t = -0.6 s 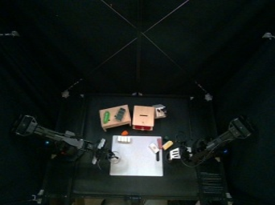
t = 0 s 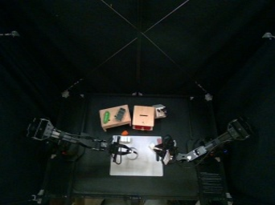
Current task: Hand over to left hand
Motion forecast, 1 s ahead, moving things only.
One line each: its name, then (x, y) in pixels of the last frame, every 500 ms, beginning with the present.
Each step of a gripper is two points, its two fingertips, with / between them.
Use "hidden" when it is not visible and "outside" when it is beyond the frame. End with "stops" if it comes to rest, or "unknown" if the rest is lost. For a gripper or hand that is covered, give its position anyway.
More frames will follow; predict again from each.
clear plastic cup: (132, 154) (140, 151) (141, 151)
left gripper: (132, 152)/(131, 149) (140, 149)/(140, 146) (142, 150)/(142, 146)
right gripper: (153, 150)/(155, 146) (145, 151)/(146, 148) (143, 150)/(144, 148)

